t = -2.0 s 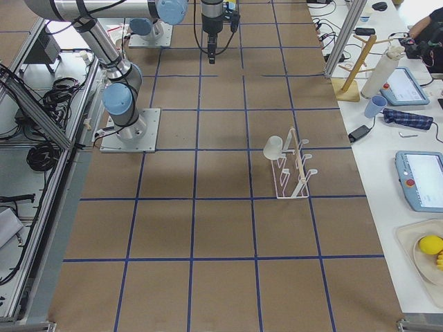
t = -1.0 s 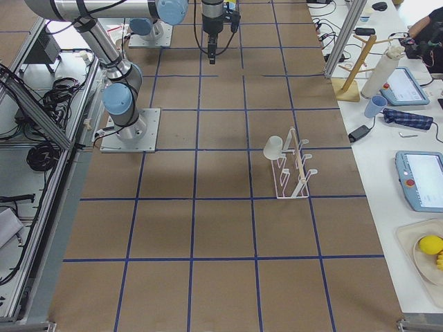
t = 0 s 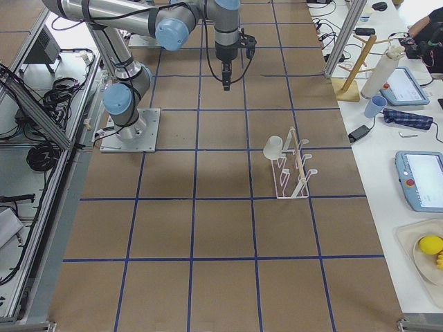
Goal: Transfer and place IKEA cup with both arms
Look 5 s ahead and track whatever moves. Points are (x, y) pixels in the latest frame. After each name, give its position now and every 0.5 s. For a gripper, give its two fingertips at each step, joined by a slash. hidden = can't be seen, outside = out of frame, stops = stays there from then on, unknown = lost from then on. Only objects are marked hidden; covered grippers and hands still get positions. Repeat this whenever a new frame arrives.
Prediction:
white plastic cup: (273, 147) (273, 147) (273, 147) (273, 147) (273, 147) (273, 147) (273, 147) (275, 145) (277, 143) (277, 140) (271, 131)
robot's right gripper: (227, 74)/(226, 89) (241, 100)/(245, 117) (253, 121)/(260, 138) (264, 131)/(272, 147) (267, 135)/(275, 151) (270, 138)/(279, 154) (270, 138)/(278, 153) (272, 140)/(278, 151) (275, 138)/(281, 149) (275, 131)/(282, 142) (268, 121)/(275, 132)

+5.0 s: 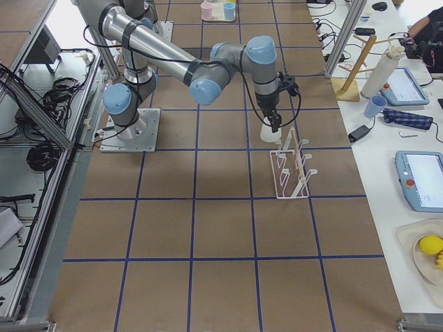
white plastic cup: (271, 131) (255, 98) (240, 65) (227, 37) hidden hidden hidden hidden hidden hidden hidden
robot's left gripper: outside outside outside outside outside (227, 2)/outside (226, 2)/outside outside outside outside outside
robot's right gripper: (268, 121)/(275, 132) (250, 88)/(253, 99) (239, 55)/(239, 66) (228, 21)/(226, 34) outside outside outside outside stops

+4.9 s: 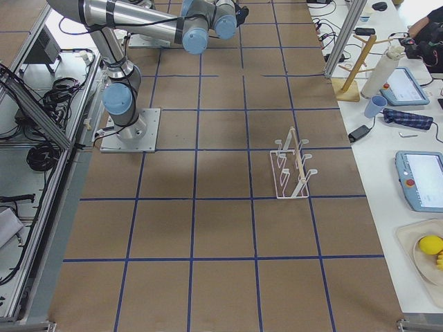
robot's right gripper: outside outside outside outside outside/(233, 9) (240, 21)/(227, 39) (227, 46)/(215, 62) (222, 52)/(216, 66) (220, 49)/(217, 63) stops

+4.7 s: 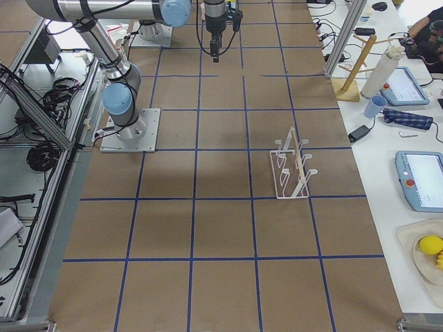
robot's right gripper: (219, 48)/(216, 62) (218, 46)/(215, 60) (216, 44)/(213, 58) (212, 47)/(208, 60) stops

